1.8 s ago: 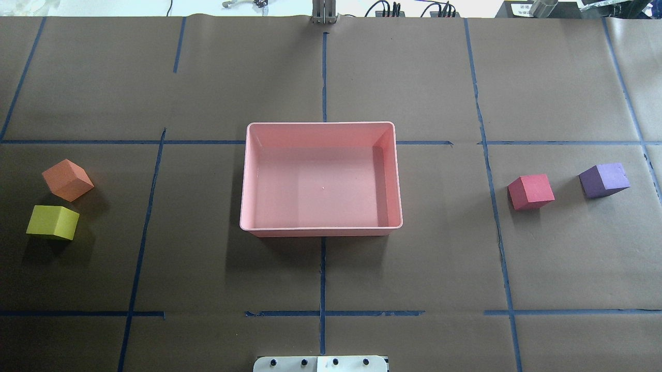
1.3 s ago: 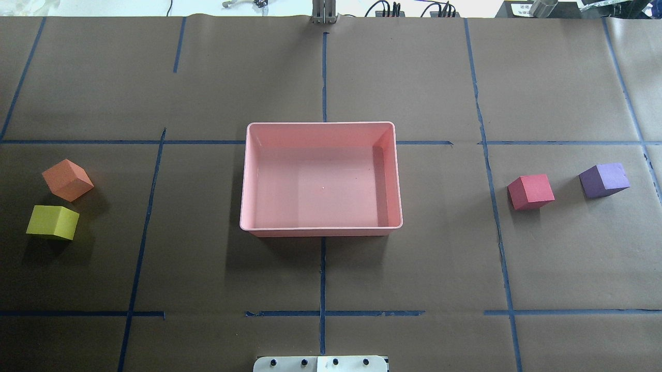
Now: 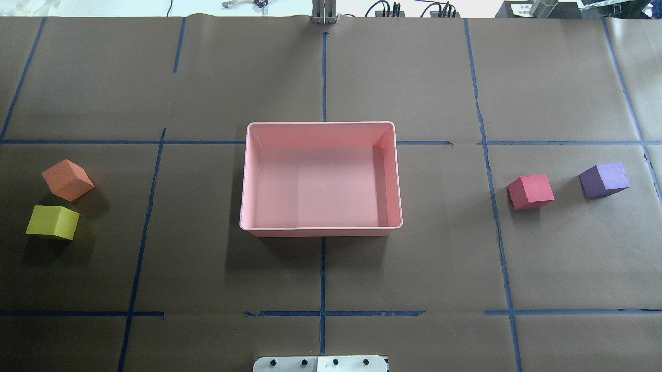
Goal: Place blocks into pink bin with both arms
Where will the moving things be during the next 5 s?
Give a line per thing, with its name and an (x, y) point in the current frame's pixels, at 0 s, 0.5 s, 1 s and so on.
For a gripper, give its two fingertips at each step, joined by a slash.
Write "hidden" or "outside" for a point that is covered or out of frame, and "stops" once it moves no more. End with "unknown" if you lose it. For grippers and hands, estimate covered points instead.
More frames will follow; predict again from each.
purple block: (604, 180) (604, 180) (604, 180) (604, 180) (604, 180) (604, 180) (604, 180) (594, 170) (575, 153) (461, 169) (378, 188)
robot's right gripper: outside outside (661, 163)/outside (603, 156)/(636, 148) (596, 162)/(631, 155) (590, 170)/(626, 162) (589, 177)/(622, 170) (586, 169)/(609, 164) (550, 146)/(577, 141) (443, 162)/(472, 162) (362, 181)/(390, 182)

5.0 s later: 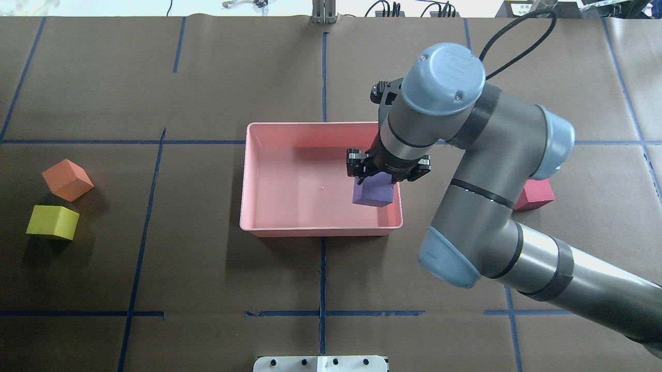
purple block: (373, 189) (336, 195) (327, 196) (317, 198) (310, 198) stops
yellow block: (53, 222) (53, 222) (55, 222) (58, 222) (88, 216) (177, 195) (252, 183) (278, 193) (277, 202) (280, 206) (282, 211)
robot's left gripper: outside outside/(38, 190) (19, 211)/(59, 209) (30, 223)/(69, 224) (57, 217)/(81, 219) (149, 189)/(171, 186) (248, 187)/(270, 182) (269, 195)/(291, 191) (257, 196)/(293, 190) (257, 194)/(295, 188) (257, 191)/(295, 184)
robot's right gripper: (359, 181)/(388, 183) (341, 187)/(383, 191) (364, 188)/(409, 193) (378, 189)/(422, 194) (400, 185)/(443, 190) (458, 180)/(502, 188) (508, 174)/(553, 178) (540, 176)/(585, 172) (533, 176)/(573, 169) (524, 178)/(560, 171) (515, 185)/(551, 178)

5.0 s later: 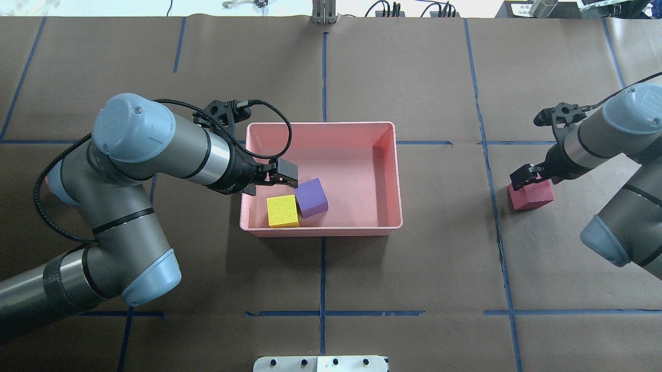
red block: (531, 191) (531, 191) (525, 192) (456, 190) (386, 187) (357, 186) (350, 187) (343, 188) stops
robot's left gripper: (256, 190)/(295, 184) (228, 175)/(266, 167) (149, 171)/(187, 173) (67, 153)/(105, 165) (21, 134)/(58, 150) (18, 138)/(54, 153) (32, 148)/(63, 164) (41, 152)/(62, 175) (49, 157)/(67, 182) (57, 167)/(74, 191) (62, 170)/(80, 194)
robot's right gripper: (515, 185)/(551, 179) (512, 197)/(546, 190) (496, 189)/(519, 185) (413, 159)/(438, 165) (352, 176)/(378, 184) (339, 192)/(370, 200) (335, 192)/(375, 202) (350, 186)/(391, 196) (367, 174)/(408, 185) (371, 168)/(412, 181) (377, 162)/(418, 175)

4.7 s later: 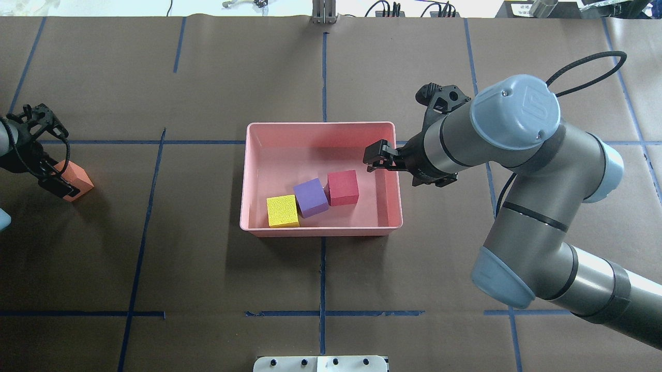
orange block: (68, 180) (75, 183) (154, 152) (207, 156) (260, 161) (313, 165) stops
robot's left gripper: (57, 168)/(75, 192) (70, 171)/(85, 191) (143, 151)/(159, 160) (244, 153)/(265, 155) (282, 173)/(304, 175) (262, 161)/(298, 166) (215, 166)/(250, 170) (126, 165)/(162, 169) (2, 159)/(42, 172) outside outside
robot's right gripper: (372, 167)/(413, 179) (386, 160)/(427, 174) (432, 155)/(473, 168) (477, 158)/(519, 166) (487, 161)/(529, 169) (494, 164)/(536, 172) (545, 166)/(587, 172) (631, 183)/outside outside outside outside

